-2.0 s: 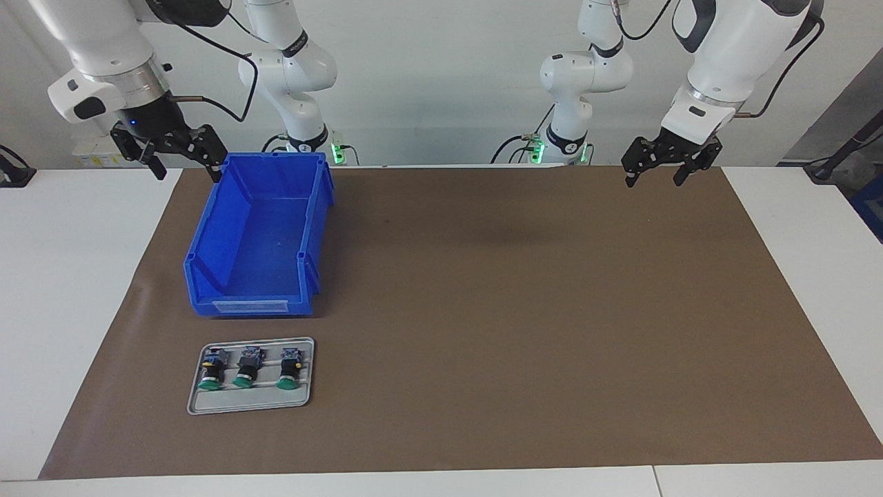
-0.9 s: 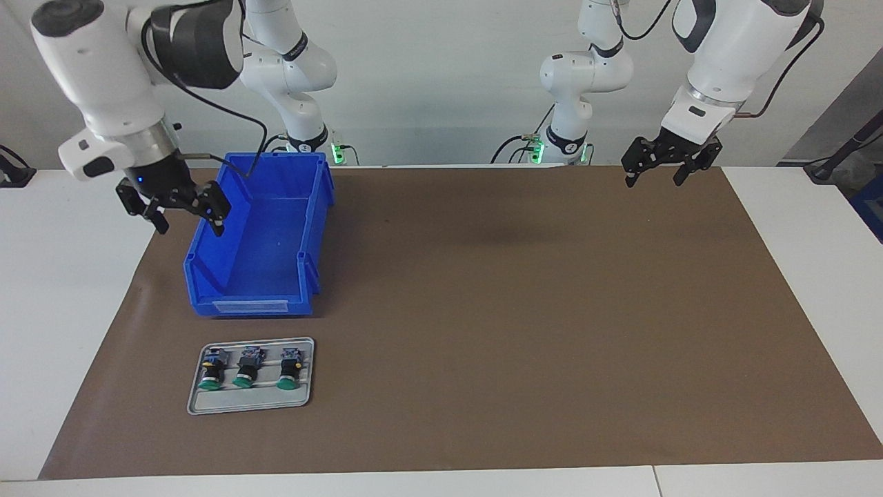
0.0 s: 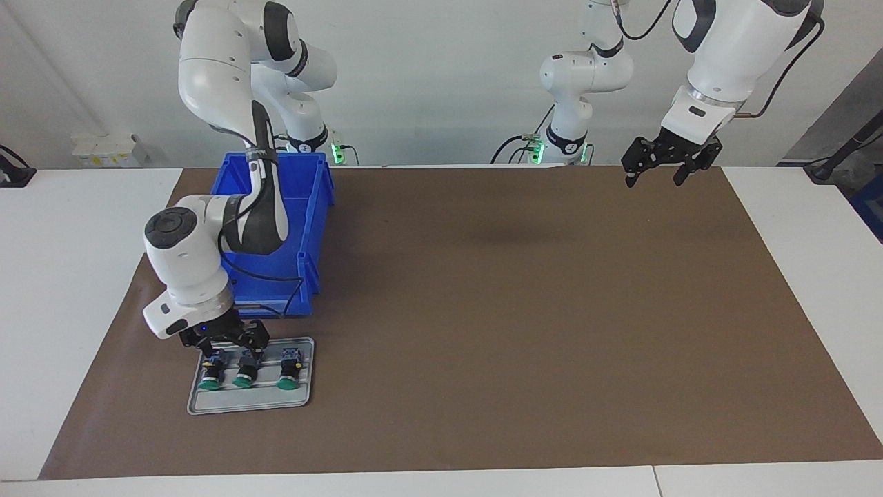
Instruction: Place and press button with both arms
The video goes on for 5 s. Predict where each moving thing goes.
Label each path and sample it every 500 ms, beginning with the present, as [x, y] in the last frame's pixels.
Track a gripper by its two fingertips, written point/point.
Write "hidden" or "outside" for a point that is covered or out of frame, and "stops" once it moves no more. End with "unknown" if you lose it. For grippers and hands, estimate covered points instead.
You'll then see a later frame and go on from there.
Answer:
green-capped push button: [247, 367] [247, 367] [246, 367] [243, 368] [259, 361] [361, 319] [423, 297] [455, 289] [476, 285] stops
robot's right gripper: [210, 353]/[254, 354] [229, 362]/[271, 364] [236, 366]/[262, 367] [236, 363]/[253, 368] [259, 350]/[267, 364] [368, 312]/[370, 329] [450, 281]/[452, 295] [477, 280]/[478, 293] [477, 280]/[479, 293] [478, 270]/[487, 295] [419, 254]/[433, 281]

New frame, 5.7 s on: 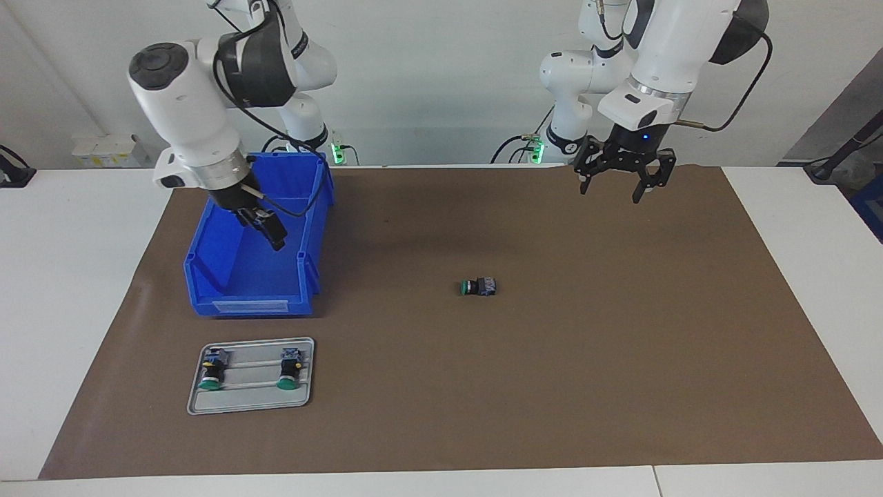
robot's left gripper: [584, 191]/[633, 199] [520, 218]/[558, 242] [479, 234]/[498, 262] [462, 252]/[470, 280] [456, 262]/[461, 286] [462, 271]/[468, 295] [462, 274]/[469, 299] [463, 275]/[470, 300] stops
robot's right gripper: [244, 224]/[275, 246] [182, 211]/[224, 222] [165, 176]/[214, 184] [175, 173]/[223, 180] stops

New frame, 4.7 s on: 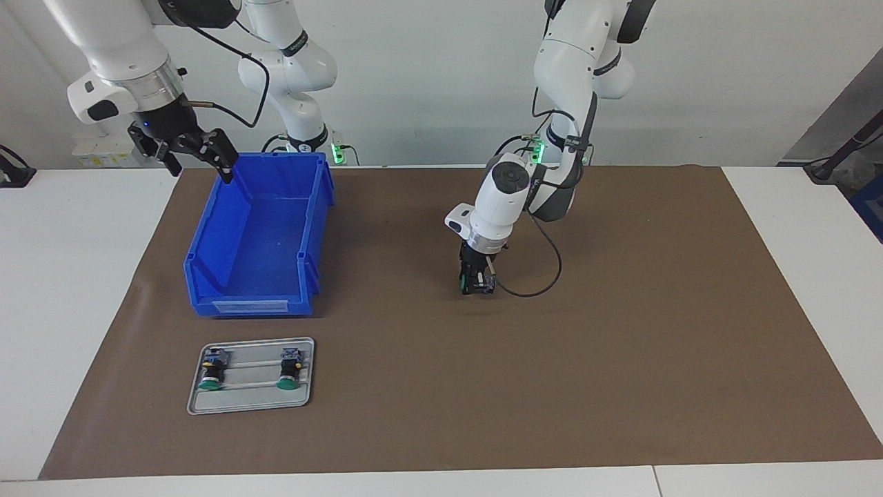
green-capped push button: [476, 283] [484, 288] [493, 294] [502, 297] [505, 290] [509, 282] [517, 268] [517, 262] [515, 258] [510, 261] [505, 265]
robot's left gripper: [462, 280]/[466, 294] [466, 283]/[470, 296] [482, 293]/[489, 307] [488, 295]/[496, 311] [489, 287]/[497, 302] [493, 277]/[502, 291] [509, 262]/[518, 276] [508, 247]/[517, 261] [505, 250]/[513, 264] [499, 253]/[507, 267] [494, 259]/[501, 273]

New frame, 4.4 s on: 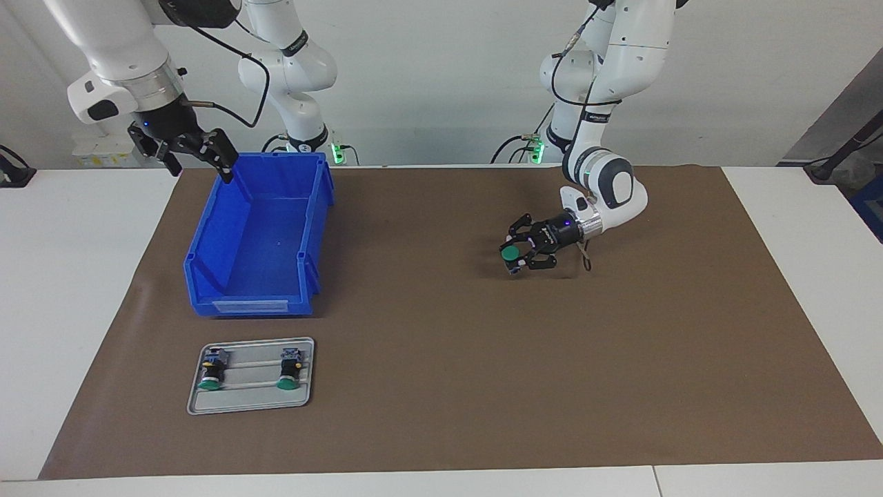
robot's left gripper: [501, 252]/[508, 266] [494, 258]/[501, 272] [493, 260]/[500, 273] [493, 260]/[500, 273] [492, 257]/[502, 276] [494, 256]/[506, 278] [497, 254]/[508, 277] [503, 258]/[518, 282] [501, 256]/[518, 281] [512, 252]/[530, 276] [527, 244]/[544, 268]

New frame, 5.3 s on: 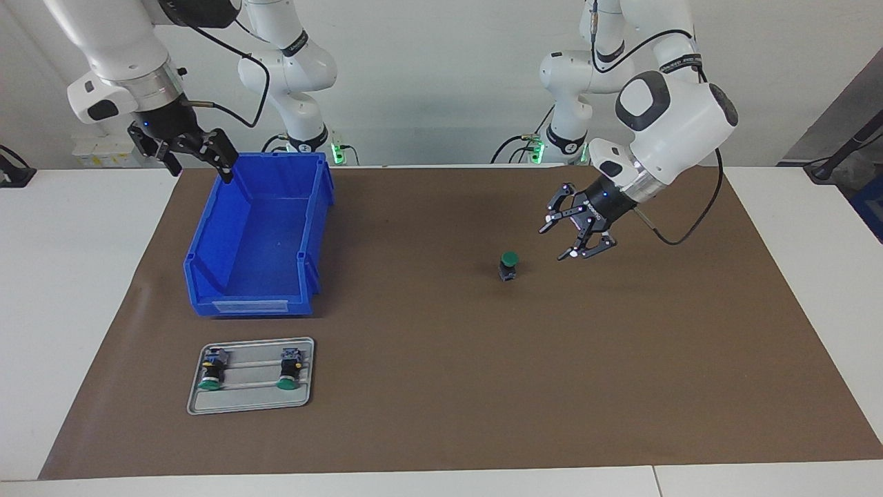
robot's left gripper: [544, 234]/[561, 258] [561, 222]/[581, 244] [592, 206]/[620, 223] [611, 197]/[648, 207] [618, 180]/[662, 184] [621, 175]/[664, 178] [618, 180]/[657, 183] [596, 193]/[599, 193] [552, 225]/[552, 225] [531, 249]/[531, 249] [516, 249]/[517, 249]

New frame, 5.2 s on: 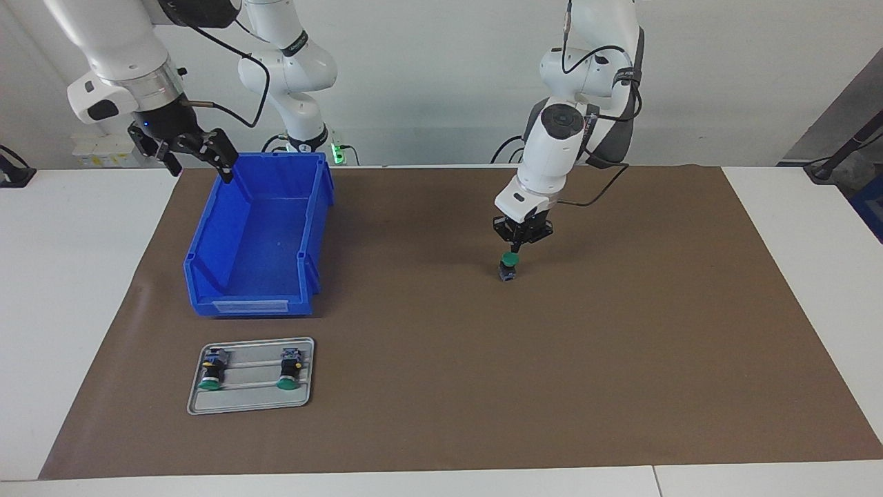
robot's left gripper: [514, 250]/[514, 250] [511, 252]/[511, 252] [508, 252]/[509, 252] [507, 254]/[508, 254] [511, 251]/[511, 251] [556, 240]/[556, 240] [635, 219]/[636, 219] [654, 190]/[664, 189] [644, 184]/[689, 183] stops
robot's right gripper: [179, 172]/[227, 179] [179, 172]/[227, 179] [179, 172]/[227, 179] [179, 172]/[227, 179] [179, 172]/[227, 179] [179, 172]/[227, 179] [179, 172]/[227, 179] [179, 172]/[227, 179] [179, 172]/[227, 179] [182, 174]/[230, 180] [276, 214]/[323, 215]

